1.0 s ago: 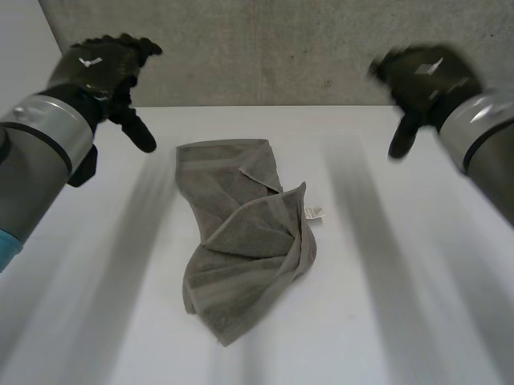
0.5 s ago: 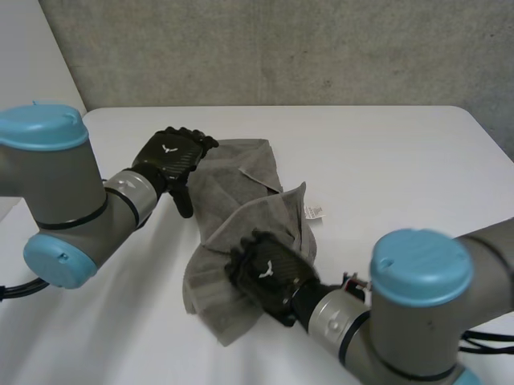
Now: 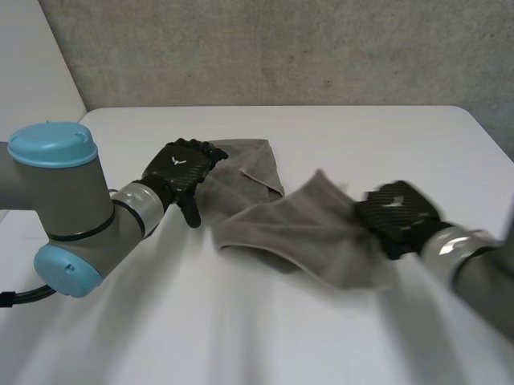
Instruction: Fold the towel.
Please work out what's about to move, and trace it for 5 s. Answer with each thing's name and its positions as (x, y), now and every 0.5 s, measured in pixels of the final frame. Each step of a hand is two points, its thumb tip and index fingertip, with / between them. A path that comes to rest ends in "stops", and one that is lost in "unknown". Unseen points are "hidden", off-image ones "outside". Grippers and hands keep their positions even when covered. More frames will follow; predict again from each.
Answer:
gray towel: (286, 218) (333, 235) (333, 235) (333, 235) (274, 114) (250, 202) (246, 226) (244, 226) (249, 222) (259, 213) (254, 206)
left robot hand: (195, 224)/(226, 156) (201, 232)/(232, 164) (210, 222)/(235, 171) (219, 218)/(237, 190) outside (166, 272)/(178, 247) (158, 258)/(168, 232) (155, 258)/(163, 231) (156, 259)/(163, 233) (159, 252)/(162, 226) (153, 219)/(156, 193)
right robot hand: (376, 243)/(356, 213) (451, 260)/(406, 200) (333, 201)/(310, 152) (309, 213)/(294, 184) outside (329, 298)/(308, 279) (339, 291)/(302, 251) (323, 276)/(290, 243) (339, 252)/(319, 233) (388, 227)/(376, 209) (430, 184)/(422, 168)

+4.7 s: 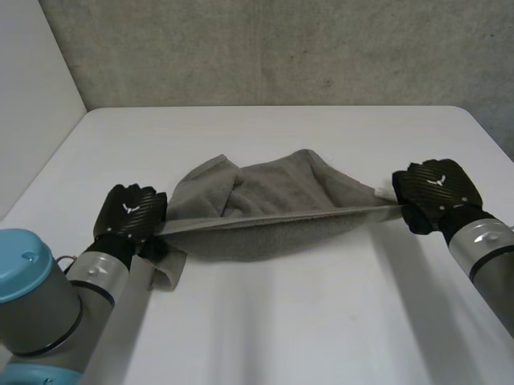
gray towel: (263, 209) (248, 204) (233, 199) (229, 215) (229, 207) (230, 200) (231, 204) (247, 208) (259, 164) (252, 142) (267, 192)
left robot hand: (160, 249)/(162, 224) (149, 199)/(152, 172) (139, 149)/(142, 121) (135, 148)/(141, 125) (141, 134)/(145, 111) (147, 121)/(150, 97) (145, 143)/(148, 119) (150, 183)/(152, 162) (159, 159)/(158, 138) (145, 157)/(141, 137) (142, 211)/(139, 191)
right robot hand: (407, 217)/(399, 199) (445, 162)/(437, 148) (483, 108)/(475, 97) (485, 112)/(467, 105) (400, 174)/(387, 150) (315, 235)/(308, 195) (304, 245)/(296, 205) (363, 181)/(348, 152) (360, 140)/(344, 107) (362, 168)/(354, 139) (378, 240)/(381, 216)

